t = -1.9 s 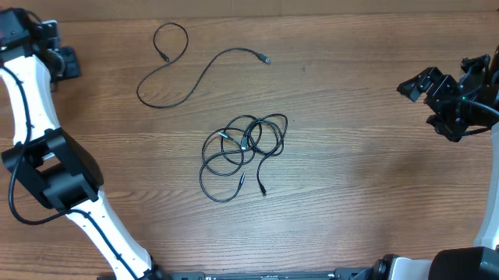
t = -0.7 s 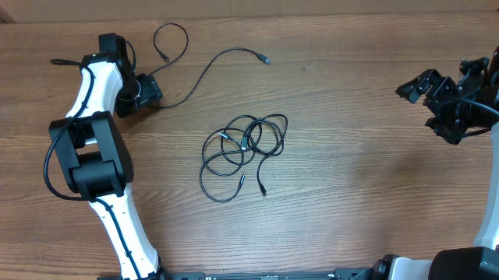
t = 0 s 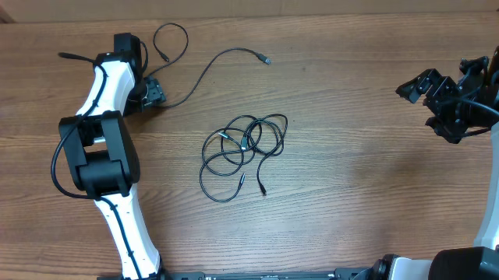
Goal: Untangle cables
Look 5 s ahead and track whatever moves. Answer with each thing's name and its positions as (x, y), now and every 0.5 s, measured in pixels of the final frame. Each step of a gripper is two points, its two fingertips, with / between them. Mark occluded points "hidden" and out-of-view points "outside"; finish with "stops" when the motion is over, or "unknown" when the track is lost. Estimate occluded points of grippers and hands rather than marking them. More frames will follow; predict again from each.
short black USB cable: (192, 67) (192, 67) (180, 69) (166, 69) (151, 69) (142, 68) (142, 68) (142, 69) (141, 70) (133, 73) (115, 73)
robot's left gripper: (132, 112)/(156, 102) (138, 110)/(150, 105) (132, 102)/(132, 102) (65, 57)/(65, 57) (28, 60)/(62, 49) (86, 98)/(110, 88) (74, 97)/(90, 90) (71, 99)/(91, 92) (77, 97)/(87, 95) (73, 93)/(73, 93) outside
robot's right gripper: (399, 92)/(427, 120) (399, 92)/(427, 120) (399, 93)/(426, 121) (399, 93)/(426, 121) (399, 93)/(426, 121) (398, 95)/(426, 123) (398, 95)/(426, 123) (399, 96)/(427, 124) (400, 96)/(428, 124) (399, 99)/(427, 128) (397, 104)/(426, 133)

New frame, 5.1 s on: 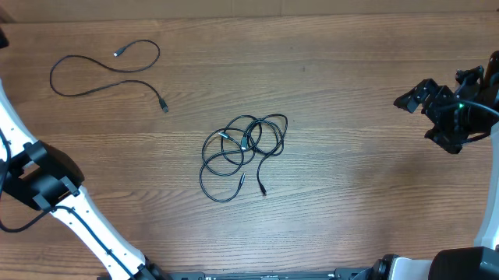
robot's left gripper: outside (74, 85)/(101, 70) (129, 92)/(158, 83) (135, 79)/(139, 78) (89, 79)/(89, 79) (69, 86)/(88, 77) (100, 98)/(100, 98) (89, 90)/(89, 90) (76, 82)/(77, 82) (43, 95)/(48, 92) (147, 81)/(162, 71)
robot's right gripper: (397, 104)/(426, 132) (392, 94)/(419, 121) (344, 91)/(376, 108) (344, 93)/(377, 109) (347, 101)/(382, 118) (348, 101)/(382, 119) (348, 99)/(382, 117) (348, 101)/(382, 119) (348, 112)/(382, 130) (347, 112)/(382, 132) (349, 106)/(384, 125)

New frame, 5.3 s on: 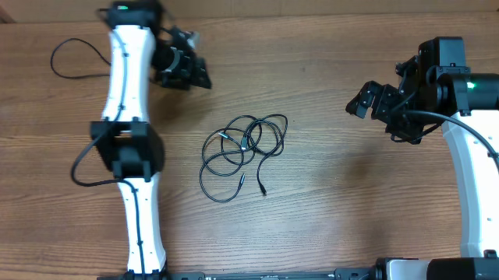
long black cable with slim plugs: (230, 157) (230, 157) (230, 157) (230, 158) (237, 126) (267, 78) (317, 73) (312, 55) (309, 56) (311, 63) (294, 68)
kinked black cable with wide USB plug: (264, 144) (264, 144) (264, 144) (264, 144) (262, 124) (263, 99) (307, 143) (293, 124) (297, 131) (310, 151) (315, 159)
robot's left gripper: (192, 89)/(212, 86) (193, 131)/(220, 132) (199, 141)/(220, 143) (208, 148)/(211, 148) (229, 112)/(229, 112) (258, 62)/(258, 62) (296, 39)/(296, 39) (288, 17)/(289, 17) outside outside outside
robot's right gripper: (350, 109)/(385, 128) (351, 107)/(387, 124) (351, 108)/(387, 125) (351, 108)/(388, 125) (351, 107)/(387, 124) (351, 106)/(387, 124) (335, 93)/(364, 110) (340, 101)/(372, 117) (337, 103)/(368, 118) (326, 91)/(353, 103) (322, 106)/(354, 116)

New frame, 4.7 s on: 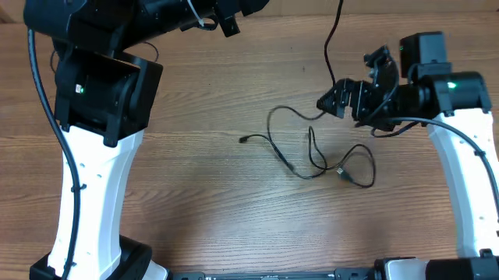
long black cable with slim plugs: (312, 66) (282, 70) (215, 58) (199, 97) (183, 136) (173, 162) (172, 169) (171, 175) stops
robot's left gripper: outside outside outside (106, 80)/(106, 80) (118, 94)/(118, 94) (165, 139)/(167, 138) (188, 165)/(215, 161) (179, 147)/(221, 141) (176, 148)/(217, 140) (177, 146)/(219, 138) (116, 152)/(154, 131)
robot's right gripper: (321, 104)/(353, 114) (314, 107)/(335, 113) (318, 111)/(346, 118) (322, 103)/(351, 111) (326, 103)/(358, 111) (326, 100)/(358, 109) (326, 100)/(358, 109) (325, 100)/(359, 109) (325, 99)/(359, 108) (325, 101)/(359, 111) (325, 103)/(359, 113)

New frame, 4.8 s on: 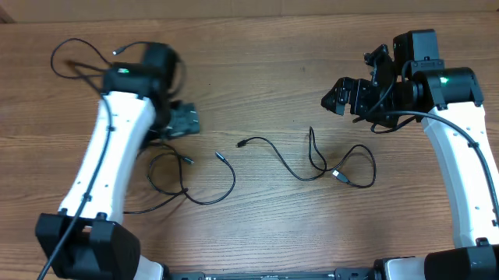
robot's left gripper: (147, 145)/(187, 131) (105, 163)/(144, 146) (102, 164)/(142, 150) (102, 163)/(142, 159) (108, 156)/(140, 157) (114, 159)/(147, 161) (124, 164)/(147, 166) (119, 166)/(134, 166) (124, 163)/(136, 162) (129, 160)/(137, 159) (133, 160)/(133, 160)

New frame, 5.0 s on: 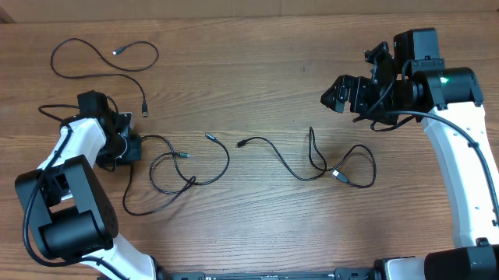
long black cable with slim plugs: (170, 172) (168, 160) (167, 155) (167, 156) (167, 156) (167, 156) (167, 156) (159, 149) (131, 127) (103, 100) (127, 110)
robot's left gripper: (133, 159)/(133, 159) (114, 120)/(115, 120) (102, 86)/(112, 81) (94, 145)/(128, 127) (106, 161)/(134, 147) (110, 173)/(136, 158) (117, 176)/(133, 167) (124, 175)/(125, 175) (83, 95)/(83, 95) (73, 80)/(73, 80) (82, 86)/(82, 86)

